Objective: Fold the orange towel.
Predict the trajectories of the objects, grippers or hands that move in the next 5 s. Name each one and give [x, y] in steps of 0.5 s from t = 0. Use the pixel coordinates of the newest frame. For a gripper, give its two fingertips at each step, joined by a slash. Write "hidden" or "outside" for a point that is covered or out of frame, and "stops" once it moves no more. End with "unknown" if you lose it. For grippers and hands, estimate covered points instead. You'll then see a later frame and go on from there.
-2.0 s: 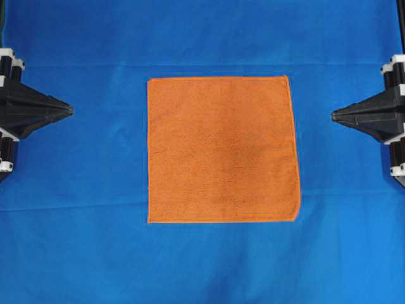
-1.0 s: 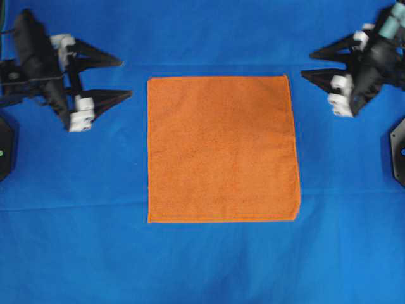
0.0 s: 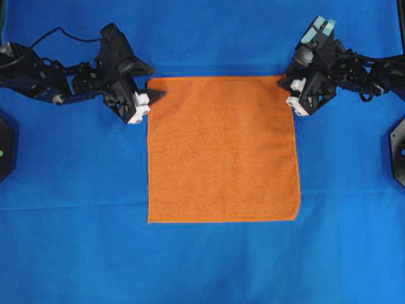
orange towel: [222, 150] [222, 150] [222, 146] [222, 147] [223, 160] [223, 174] [223, 183] stops
robot's left gripper: [154, 71]/[166, 96] [159, 84]/[160, 86] [158, 75]/[159, 78] [159, 77]/[160, 81] [157, 137]/[157, 141] [158, 190]/[158, 194] [158, 205]/[158, 209] [159, 189]/[153, 216] [157, 160]/[153, 188] [157, 150]/[154, 176] [154, 138]/[154, 163]
robot's right gripper: [276, 88]/[289, 67] [280, 82]/[285, 73] [281, 76]/[287, 67] [285, 82]/[290, 73] [292, 142]/[295, 131] [299, 194]/[301, 183] [297, 216]/[298, 204] [291, 232]/[296, 197] [289, 178]/[298, 144] [289, 161]/[300, 129] [286, 163]/[297, 133]

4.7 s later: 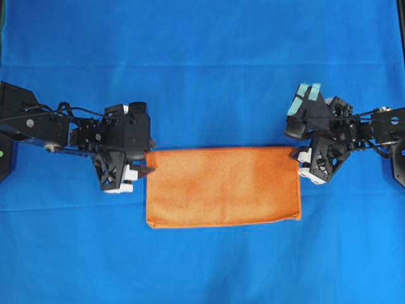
orange towel: [223, 187] [223, 183] [223, 179] [224, 170] [227, 152] [239, 138] [243, 124] [258, 120] [280, 124] [252, 133] [233, 137]
robot's left gripper: [154, 144]/[153, 170] [154, 140]/[154, 162] [154, 151]/[154, 153] [149, 140]/[149, 143] [144, 133]/[144, 136] [174, 168]/[174, 171] [229, 194]/[228, 197] [256, 199]/[255, 202] [288, 206]/[287, 210] [221, 206]/[221, 210] [208, 201]/[204, 220]
robot's right gripper: [288, 163]/[299, 132] [286, 160]/[294, 137] [287, 154]/[291, 143] [295, 143]/[298, 131] [301, 140]/[304, 128] [292, 95]/[297, 84] [261, 39]/[268, 27] [264, 37]/[271, 25] [287, 44]/[294, 32] [224, 57]/[229, 46] [217, 61]/[222, 49]

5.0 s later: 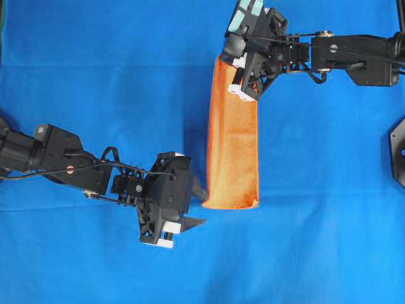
orange towel: [233, 137] [227, 138] [221, 139] [221, 139] [221, 139] [221, 139] [221, 139] [221, 139] [222, 137] [224, 132] [227, 122]
robot's left gripper: [208, 200]/[203, 222] [202, 192]/[195, 228] [166, 181]/[157, 219] [139, 150]/[129, 193] [116, 132]/[109, 174] [132, 110]/[130, 150] [185, 70]/[194, 102] [187, 55]/[199, 81] [194, 65]/[196, 72] [196, 70]/[198, 73] [198, 52]/[199, 56]
robot's right gripper: [218, 63]/[224, 49] [218, 82]/[231, 46] [253, 91]/[267, 52] [299, 140]/[302, 96] [307, 153]/[306, 110] [298, 126]/[304, 86] [268, 79]/[285, 46] [246, 79]/[261, 51] [254, 81]/[260, 69] [254, 81]/[259, 71] [260, 59]/[266, 49]

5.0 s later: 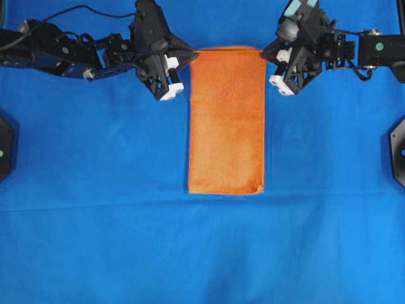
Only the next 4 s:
orange towel: [227, 120] [227, 132] [227, 152] [226, 157] stops
robot's left gripper: [197, 52]/[199, 56] [199, 80]/[200, 84] [192, 144]/[192, 148] [189, 178]/[189, 182] [189, 174]/[187, 189] [182, 158]/[176, 194] [130, 137]/[122, 179] [72, 114]/[67, 155] [64, 114]/[60, 153]
robot's right gripper: [260, 58]/[266, 47] [265, 81]/[270, 69] [271, 134]/[275, 122] [266, 164]/[269, 152] [261, 180]/[269, 146] [274, 170]/[282, 131] [317, 138]/[326, 96] [351, 127]/[359, 87] [350, 126]/[358, 87]

